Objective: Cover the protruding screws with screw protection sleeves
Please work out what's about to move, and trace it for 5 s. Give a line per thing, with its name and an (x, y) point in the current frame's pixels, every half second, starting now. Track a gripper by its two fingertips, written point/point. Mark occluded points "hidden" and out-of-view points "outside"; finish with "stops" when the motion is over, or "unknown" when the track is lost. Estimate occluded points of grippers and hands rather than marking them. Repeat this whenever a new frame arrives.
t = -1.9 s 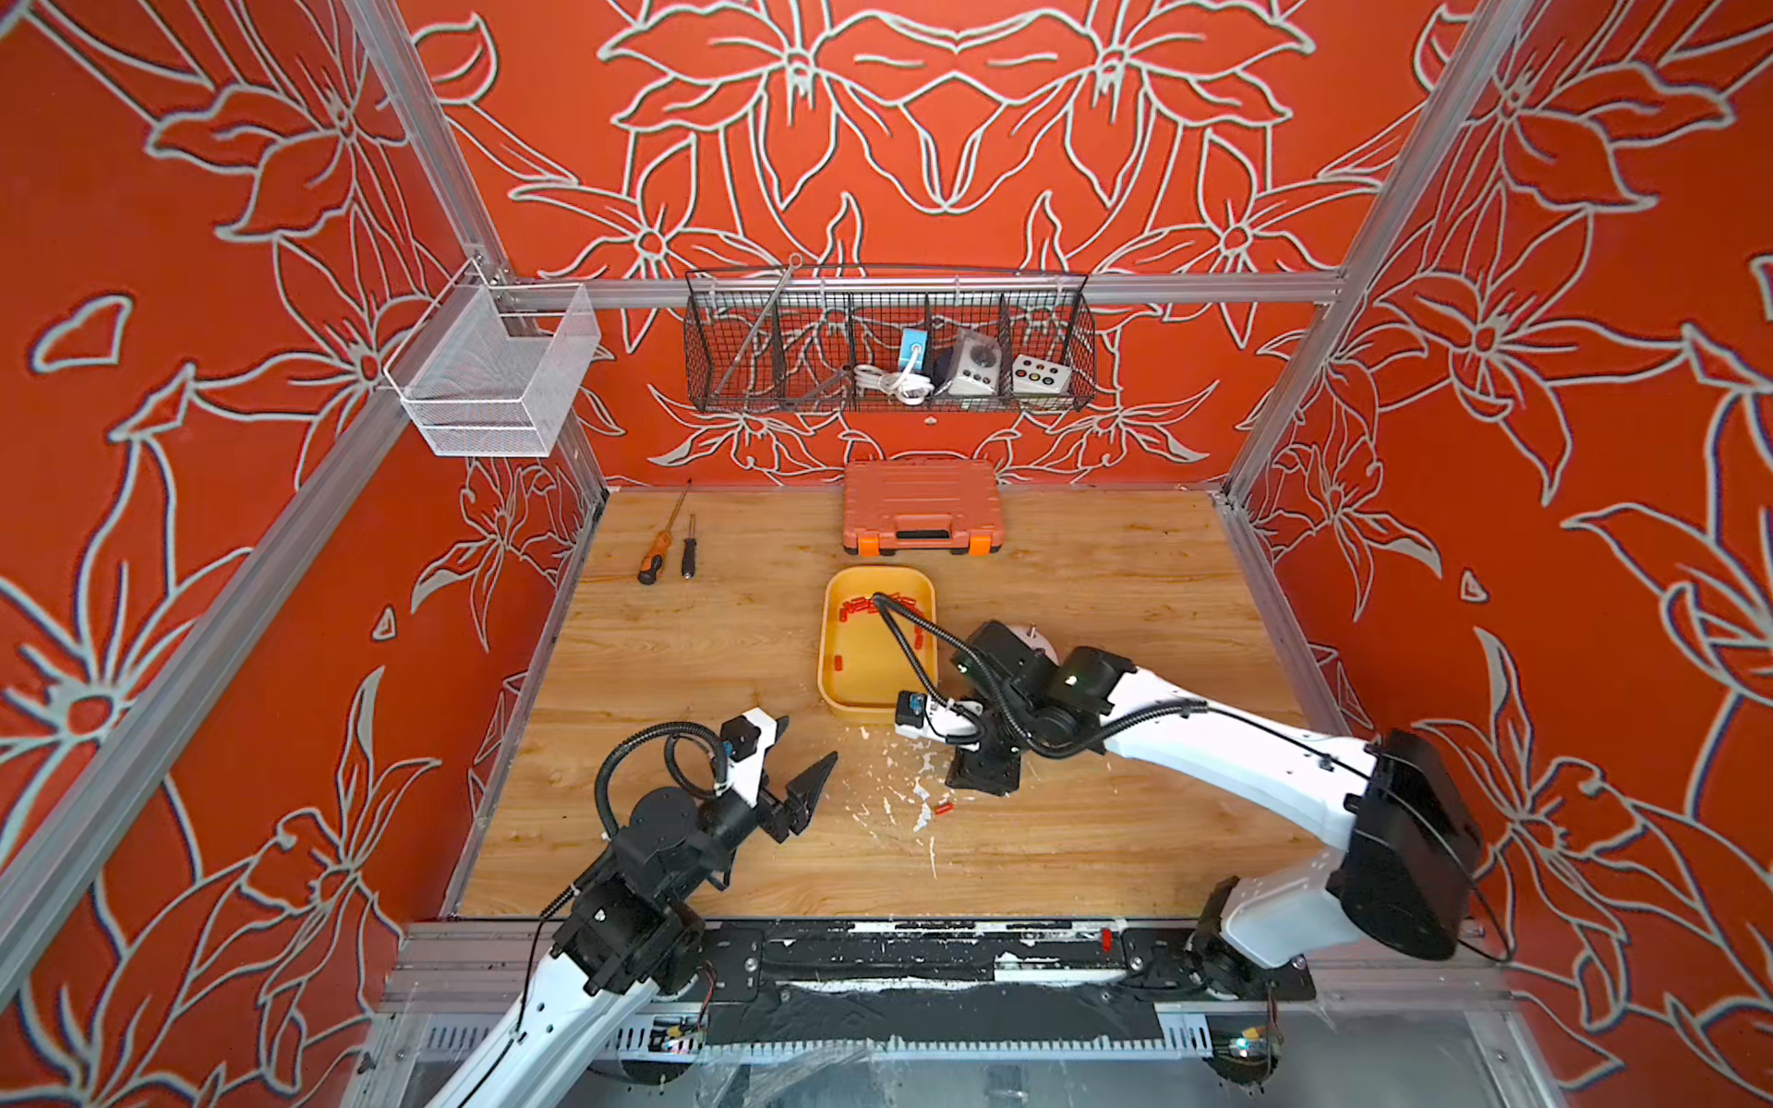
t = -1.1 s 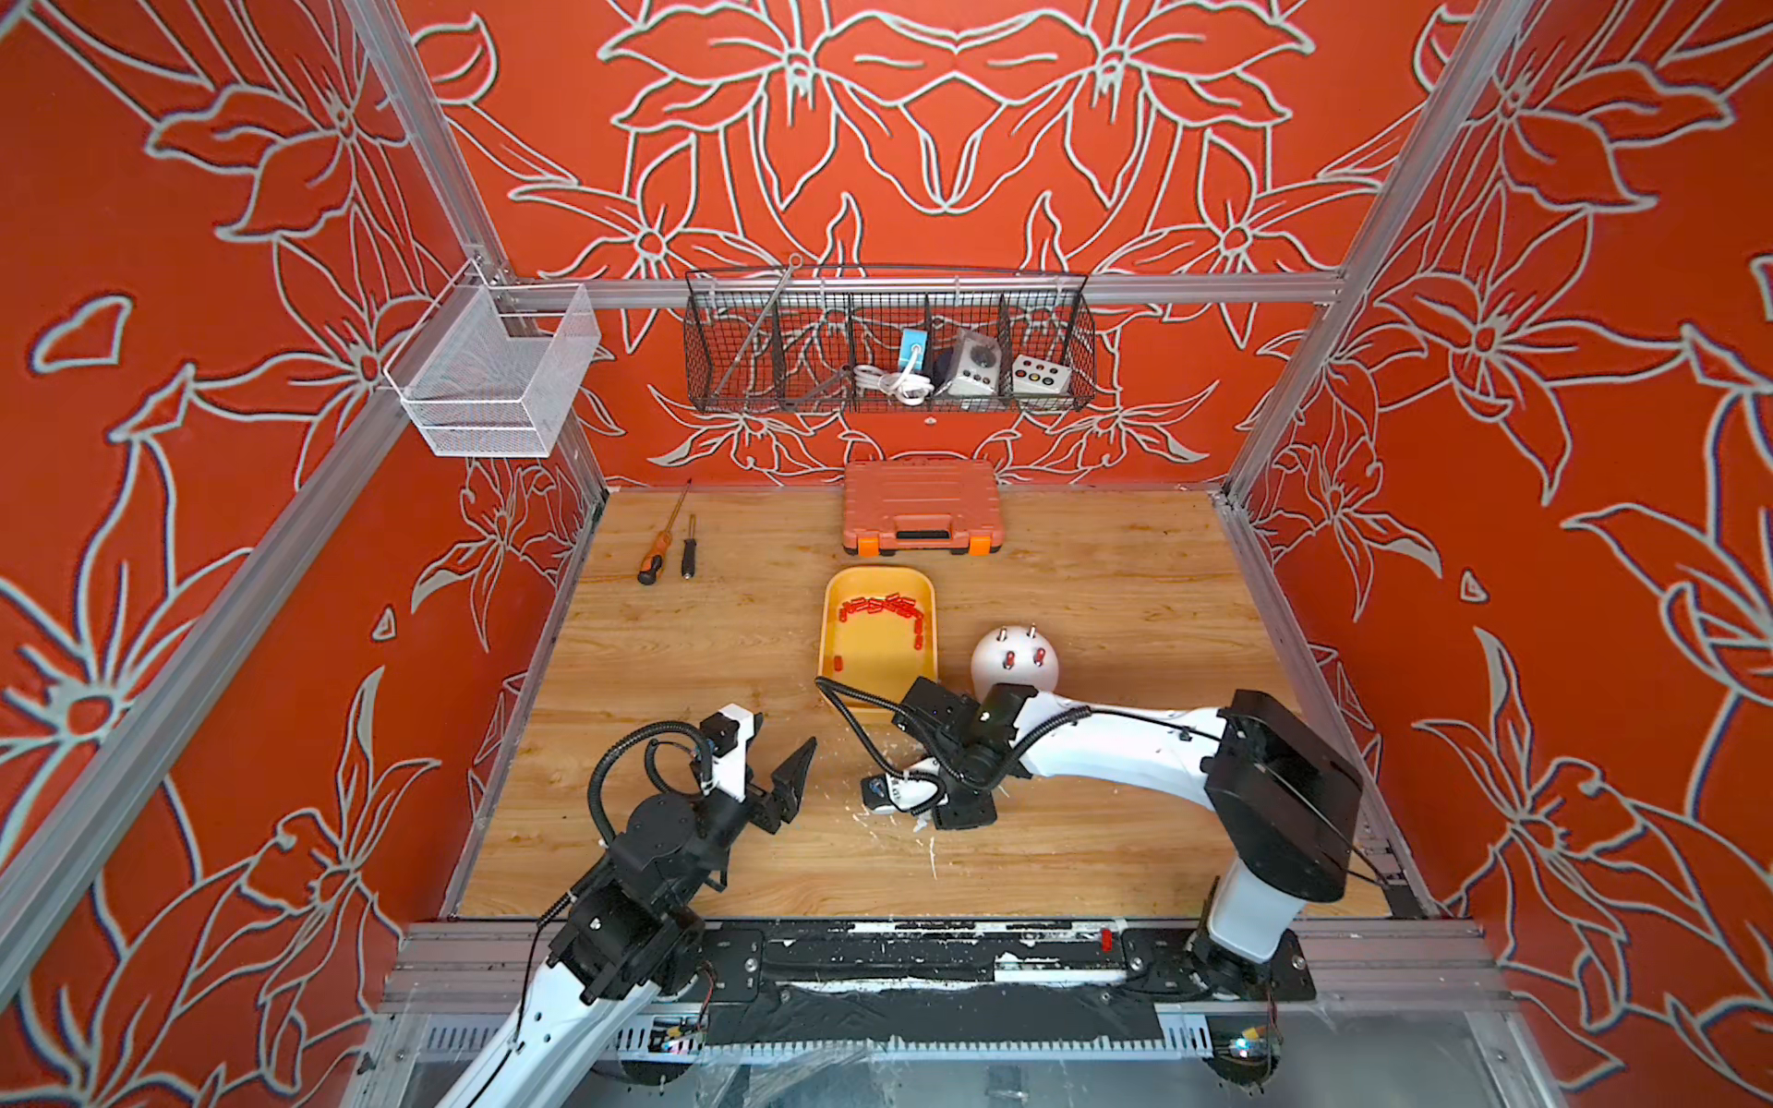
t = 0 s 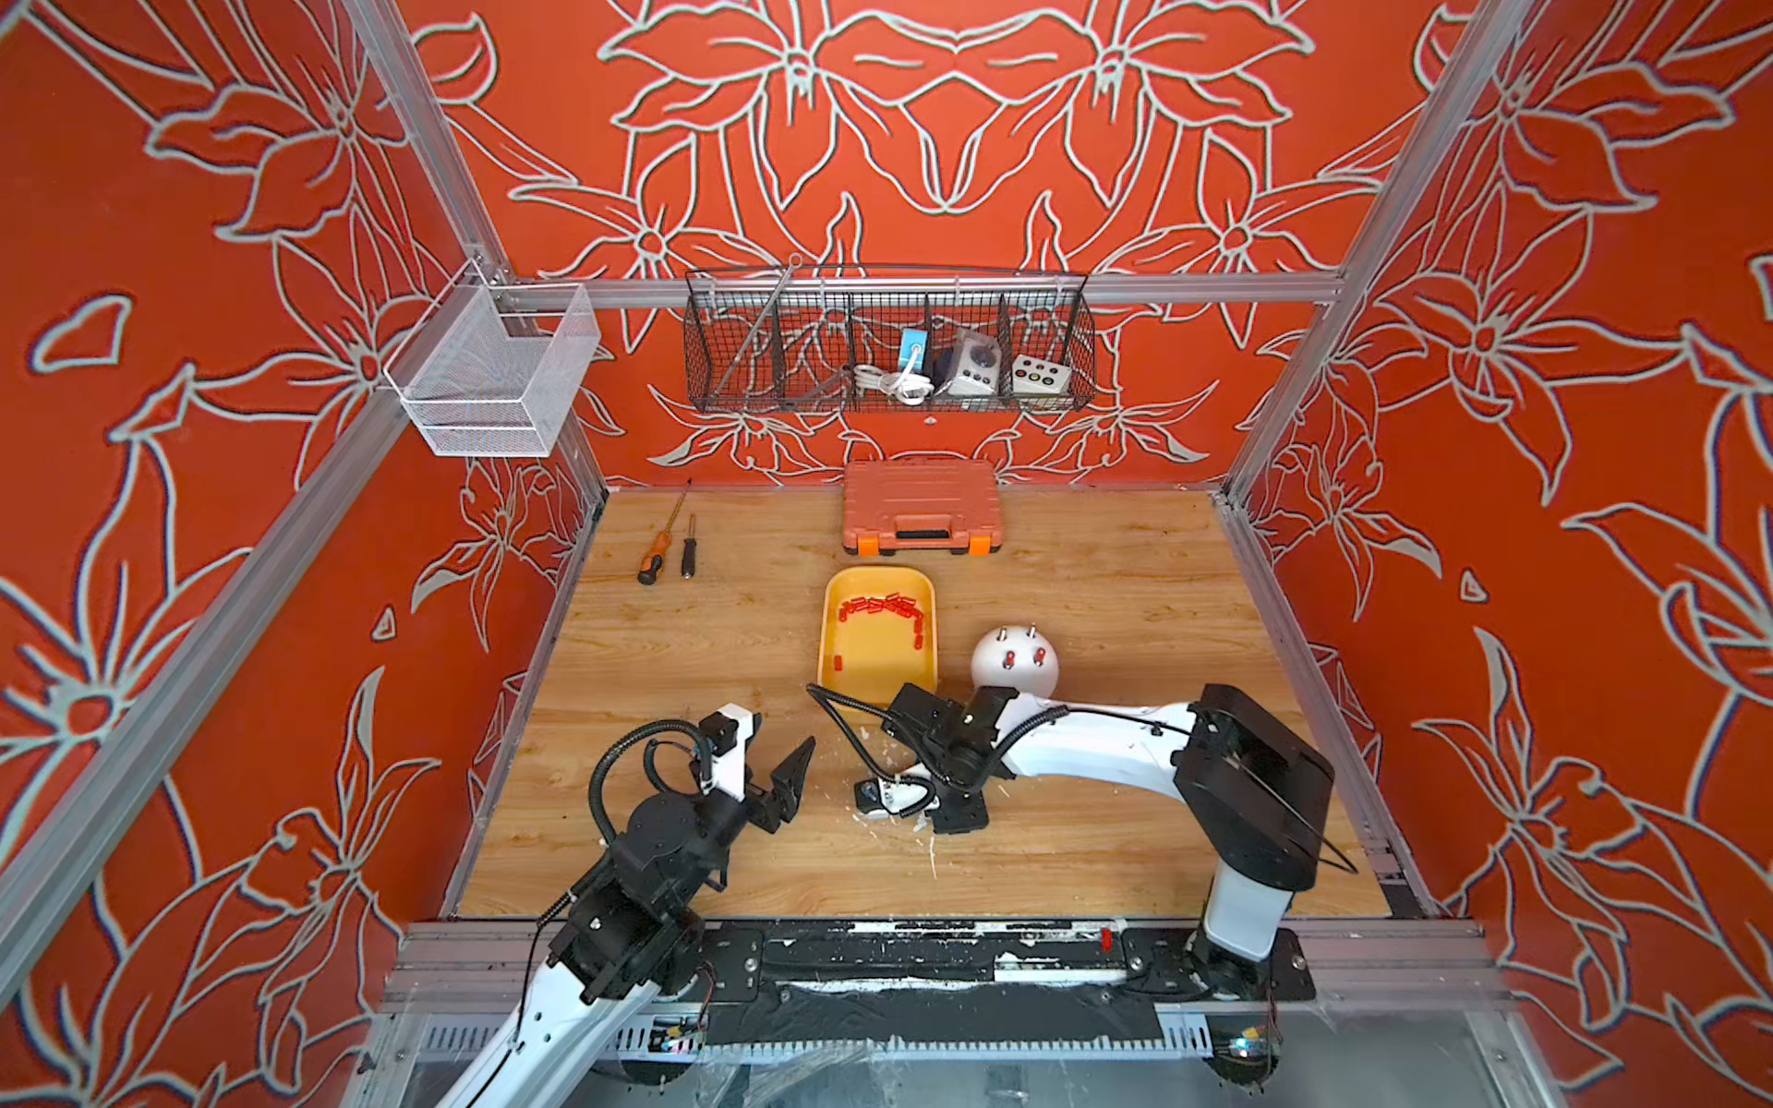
small red screw sleeve: hidden hidden (934, 692) (934, 687) (923, 722) (917, 742) (917, 742) (920, 753) (928, 781) (931, 792) (935, 802)
left gripper: (759, 715)/(815, 737) (806, 704)/(848, 735) (853, 692)/(881, 734) (897, 706)/(909, 767) (908, 704)/(919, 765) (917, 723)/(925, 767) (917, 733)/(922, 755) (920, 751)/(922, 759) (928, 778)/(928, 787) (933, 789)/(933, 797) (937, 799)/(937, 807)
right gripper: (942, 809)/(936, 820) (938, 748)/(935, 758) (934, 687)/(934, 695) (931, 679)/(934, 687) (920, 712)/(923, 720) (911, 731)/(914, 740) (911, 731)/(914, 740) (930, 723)/(931, 744) (975, 701)/(972, 756) (960, 741)/(960, 778) (945, 782)/(947, 800)

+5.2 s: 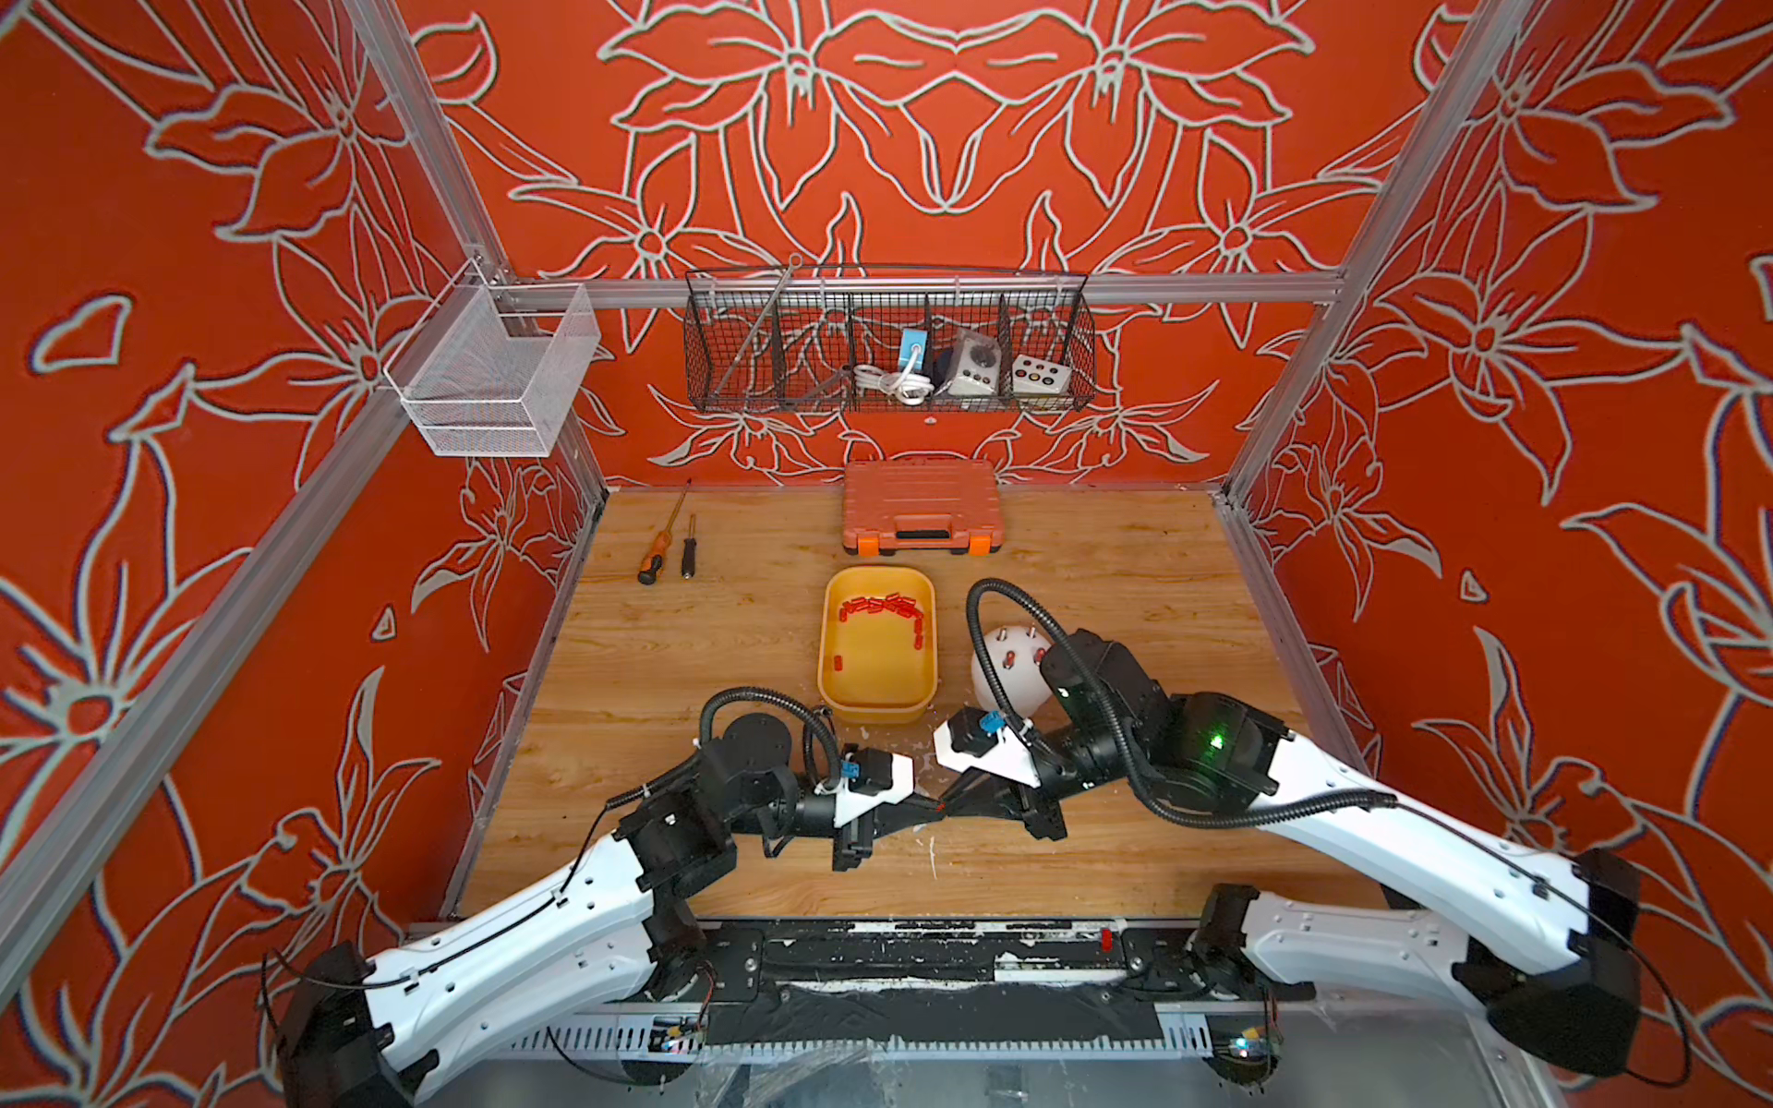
small red screw sleeve: (936, 806) (936, 798) (950, 704) (947, 675) (947, 682) (942, 684) (942, 686) (923, 704) (926, 743) (931, 766) (936, 773)
left gripper: (939, 803)/(939, 812) (922, 765)/(934, 831) (889, 703)/(913, 761) (912, 668)/(931, 722) (928, 668)/(943, 707) (942, 673)/(947, 698) (942, 684)/(945, 694) (920, 701)/(923, 709) (922, 740)/(922, 749) (924, 763)/(924, 771) (928, 770)/(928, 778)
right gripper: (939, 798)/(942, 809) (939, 789)/(942, 798) (956, 701)/(956, 710) (955, 670)/(955, 680) (952, 679)/(953, 687) (948, 679)/(950, 690) (956, 676)/(954, 695) (997, 659)/(981, 734) (971, 712)/(958, 777) (950, 741)/(941, 796) (934, 748)/(928, 792)

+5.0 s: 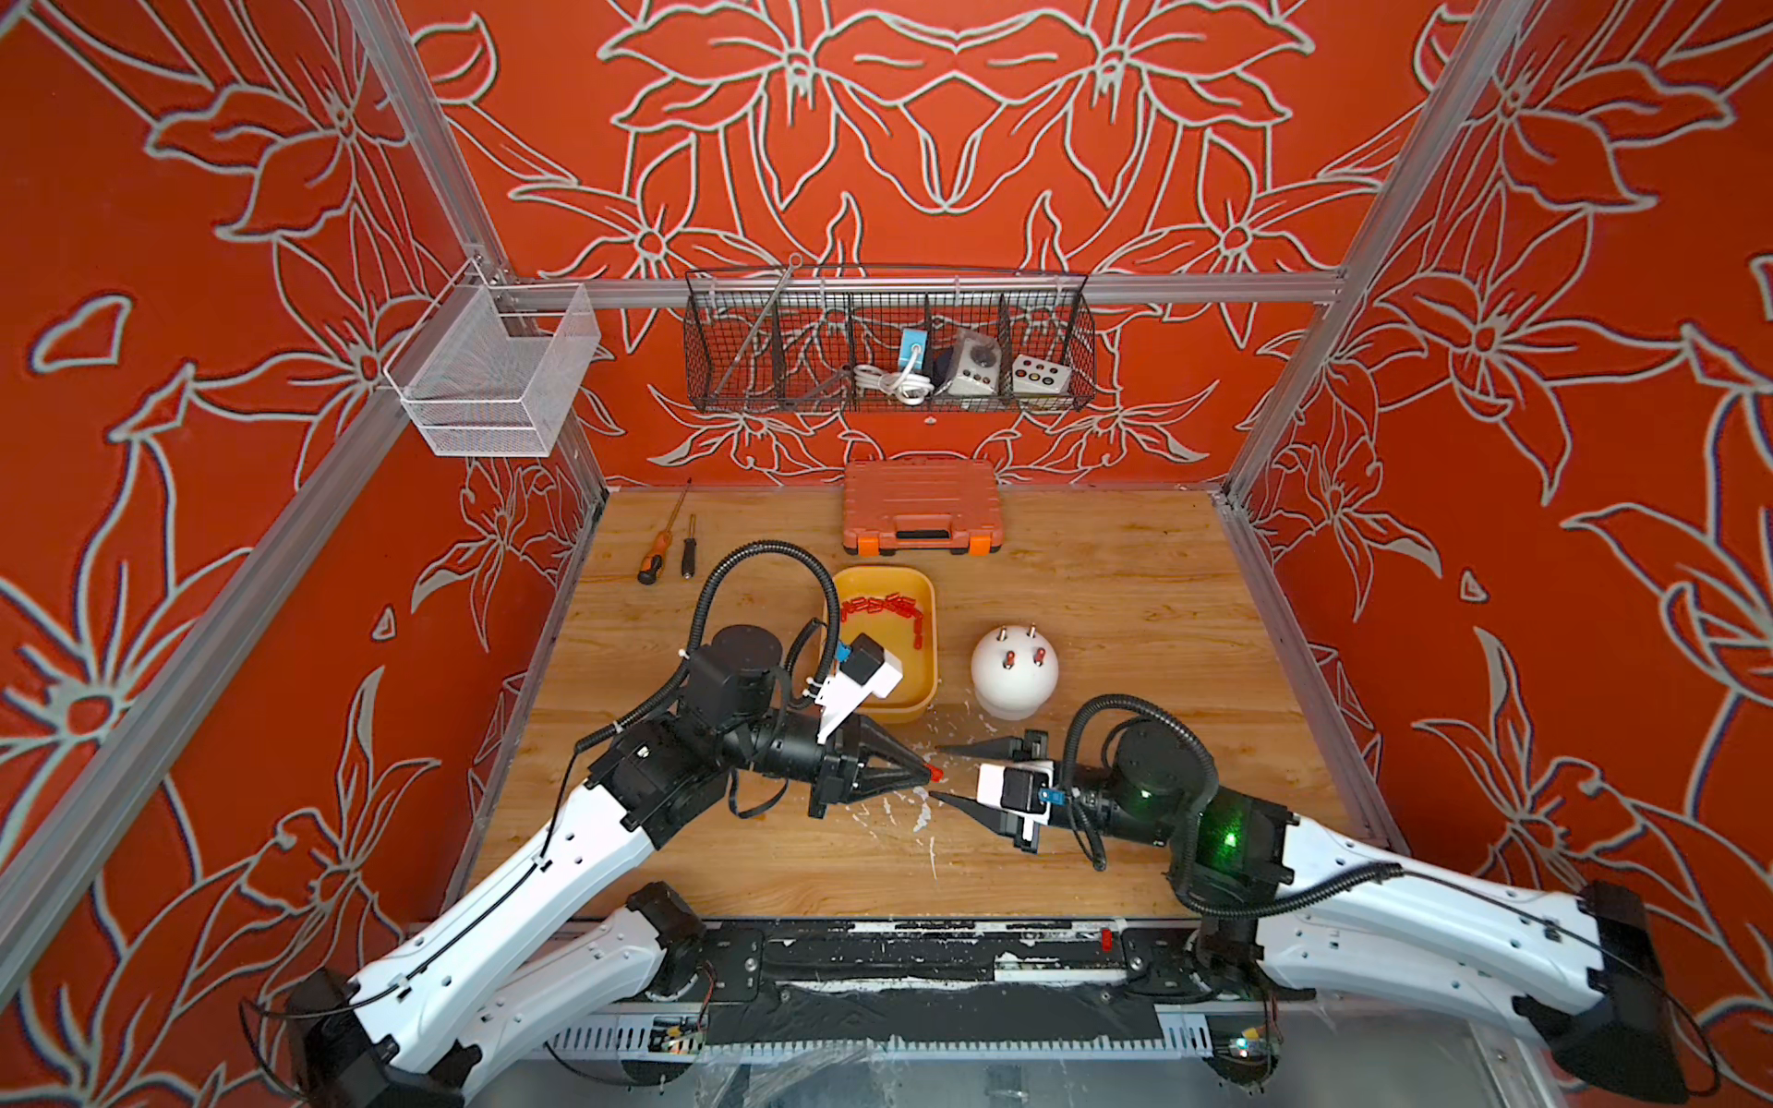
small red screw sleeve: (936, 773) (934, 774) (930, 776) (925, 776) (925, 775) (923, 761) (921, 746) (920, 723) stops
left gripper: (928, 770)/(928, 778) (927, 771)/(927, 779) (924, 773)/(924, 782) (920, 773)/(920, 784) (919, 769)/(919, 782) (915, 748)/(917, 770) (911, 727)/(915, 758) (899, 705)/(907, 744) (906, 699)/(913, 741) stops
right gripper: (934, 748)/(928, 792) (949, 735)/(946, 774) (966, 714)/(965, 758) (930, 730)/(942, 770) (925, 757)/(933, 789) (925, 747)/(931, 771) (925, 737)/(929, 753) (925, 722)/(928, 733) stops

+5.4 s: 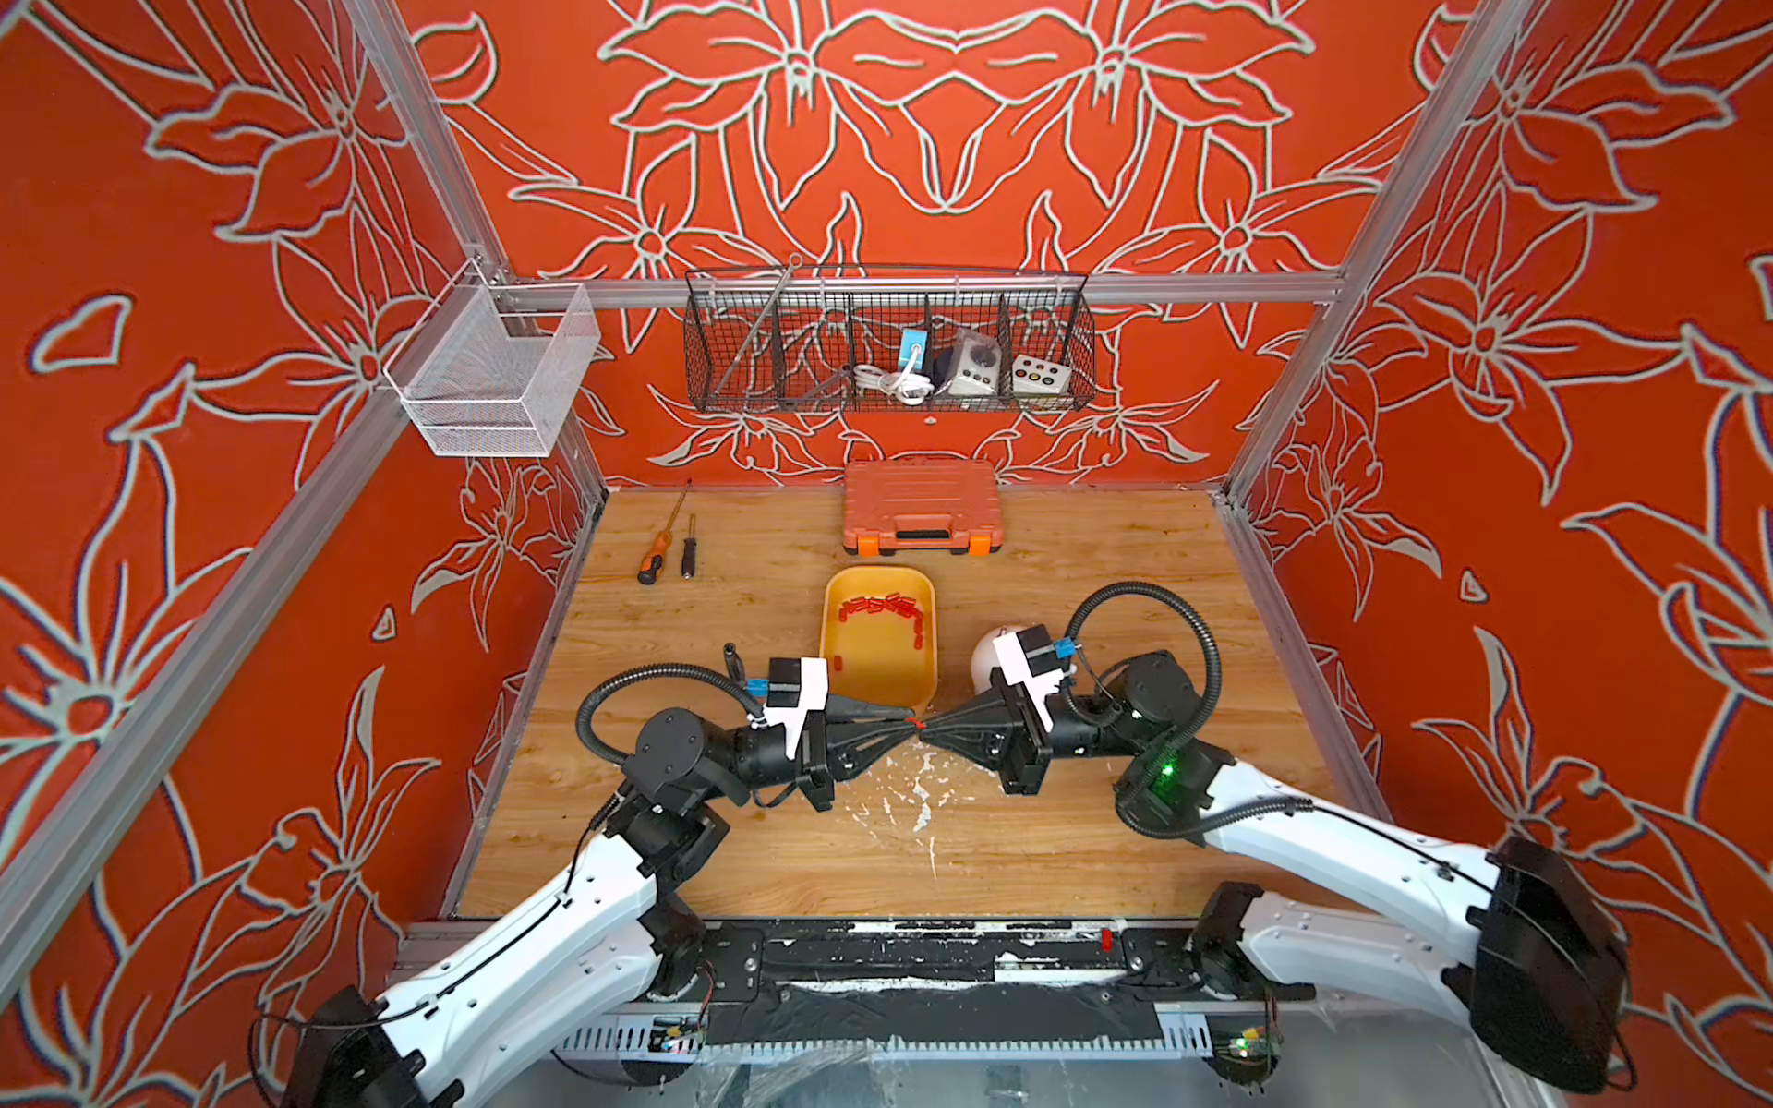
small red screw sleeve: (917, 723) (923, 692) stops
left gripper: (914, 717)/(914, 729) (920, 684)/(920, 693) (928, 659)/(928, 668) stops
right gripper: (917, 726)/(920, 737) (963, 693)/(948, 740) (989, 662)/(958, 729) (953, 668)/(931, 717) (939, 670)/(922, 709) stops

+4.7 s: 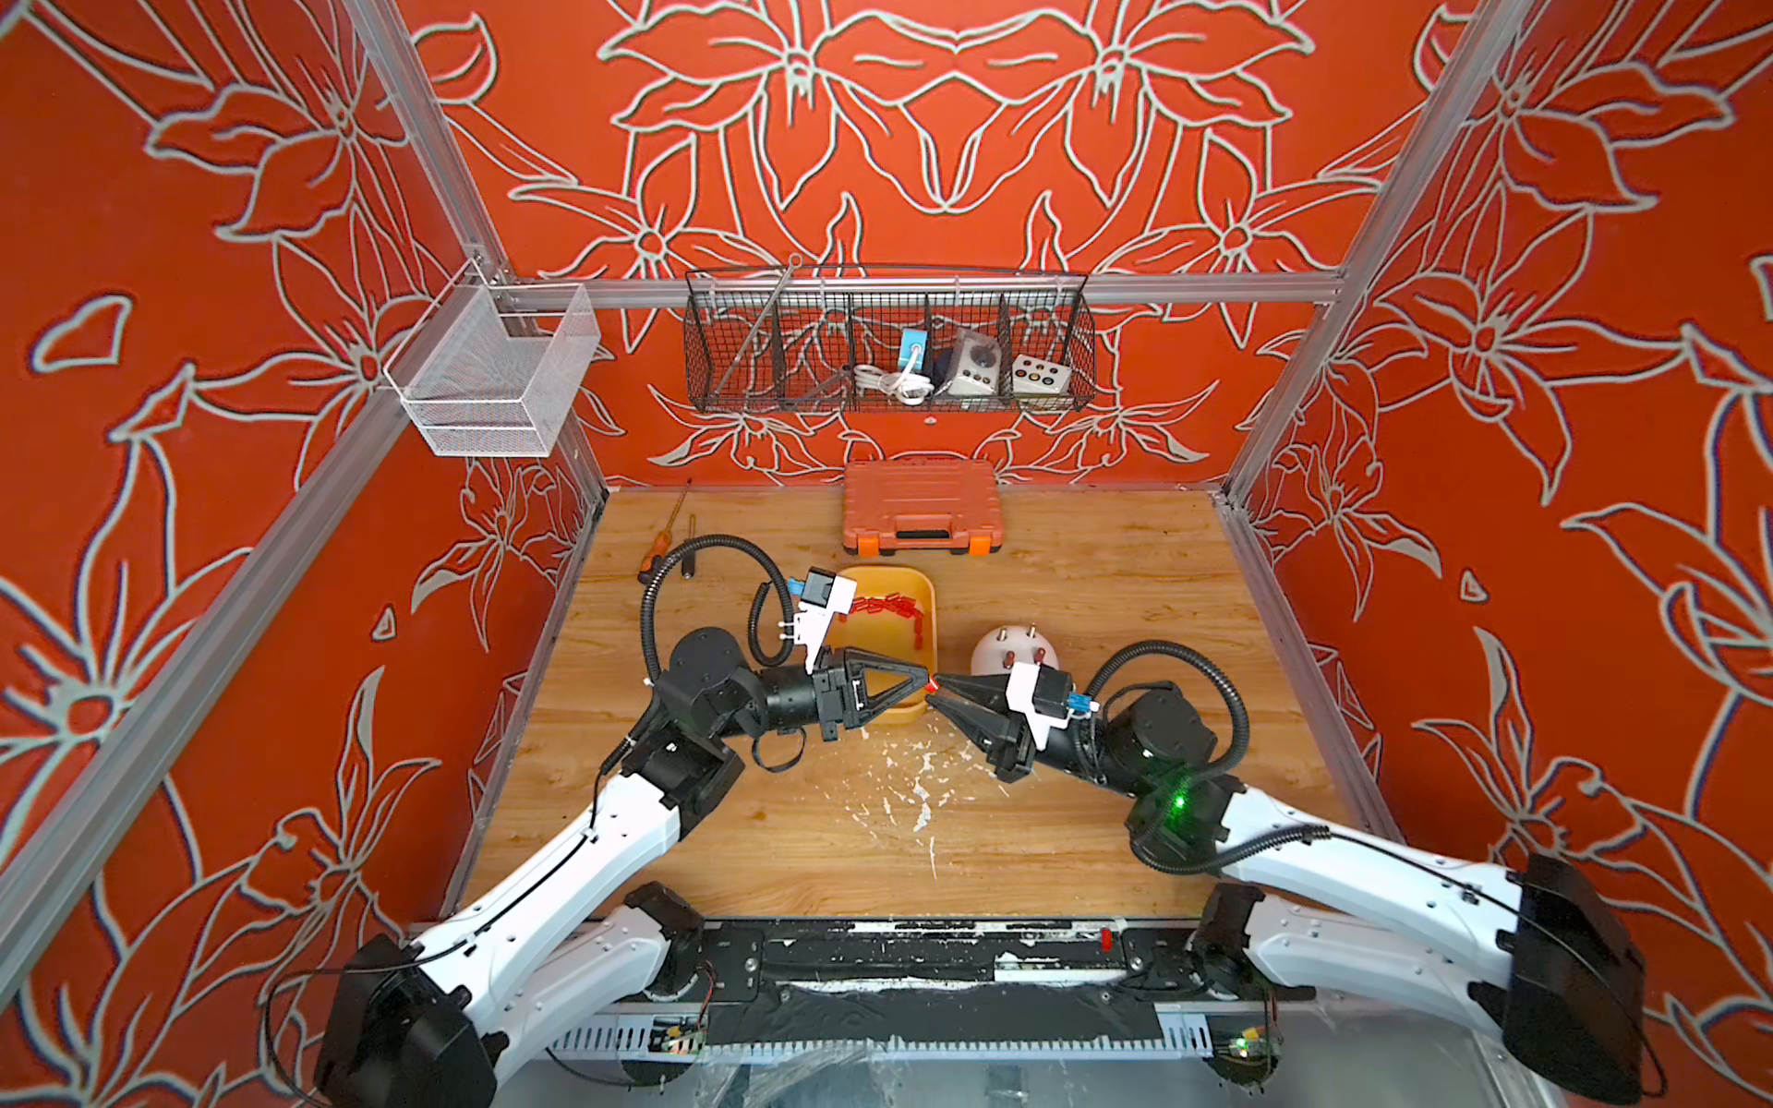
small red screw sleeve: (931, 684) (929, 684) (938, 673) (961, 623) (987, 596) (999, 609) (1000, 625) stops
left gripper: (925, 670)/(925, 679) (925, 670)/(925, 679) (934, 660)/(934, 669) (959, 612)/(957, 620) (991, 584)/(986, 593) (1004, 598)/(997, 607) (1006, 614)/(997, 622) stops
right gripper: (936, 676)/(925, 698) (935, 676)/(925, 694) (987, 680)/(970, 709) (1080, 683)/(1041, 713) (1142, 678)/(1081, 698) (1159, 673)/(1089, 692) stops

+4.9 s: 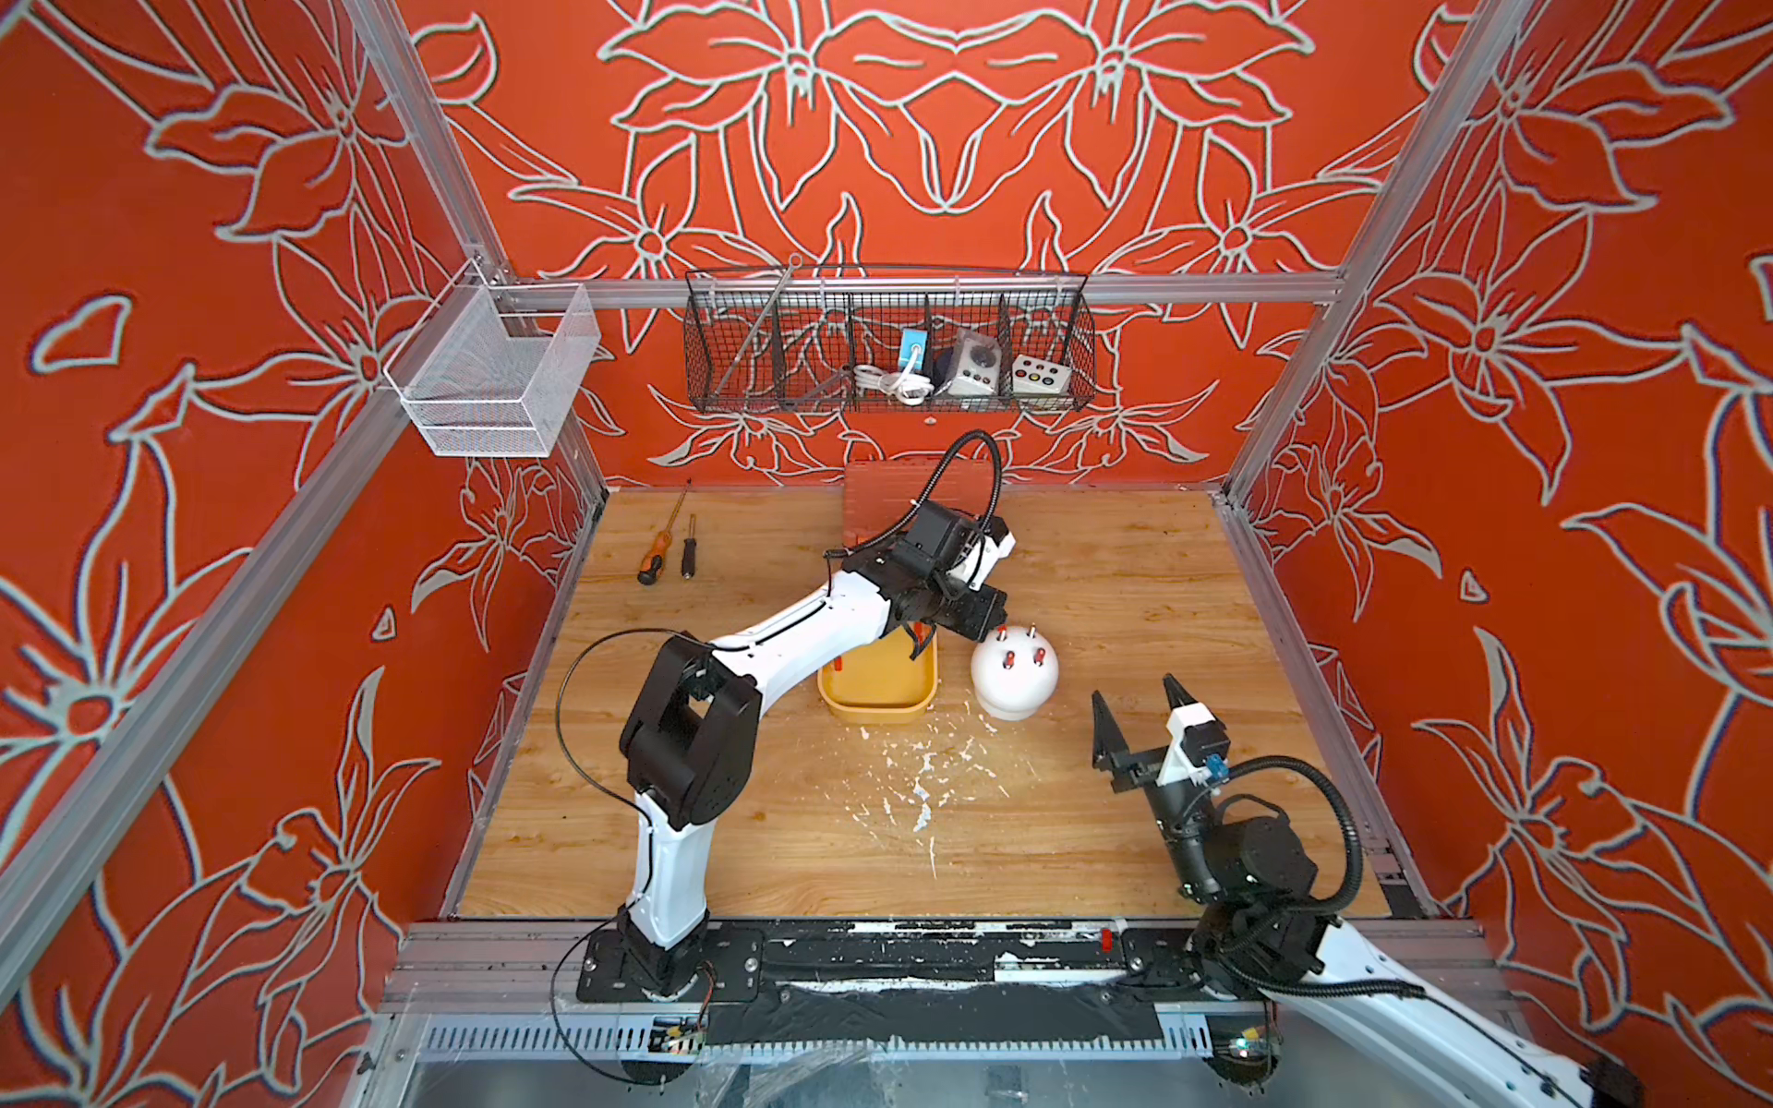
left gripper: (1008, 620)/(997, 632) (1009, 623)/(998, 634) (1011, 628)/(1000, 639) (1011, 632)/(1000, 643) (1011, 632)/(1000, 643) (1012, 632)/(1000, 643) (1006, 625)/(987, 641) (951, 610)/(939, 631) (889, 656)/(894, 672) (826, 702)/(849, 712) (801, 718)/(833, 726)
right gripper: (1166, 673)/(1094, 692) (1167, 673)/(1095, 690) (1170, 673)/(1098, 690) (1172, 673)/(1100, 690) (1173, 673)/(1101, 690) (1175, 673)/(1103, 690) (1170, 671)/(1098, 690) (1139, 661)/(1072, 684) (1071, 641)/(1027, 658) (1002, 620)/(982, 631) (966, 635)/(955, 643)

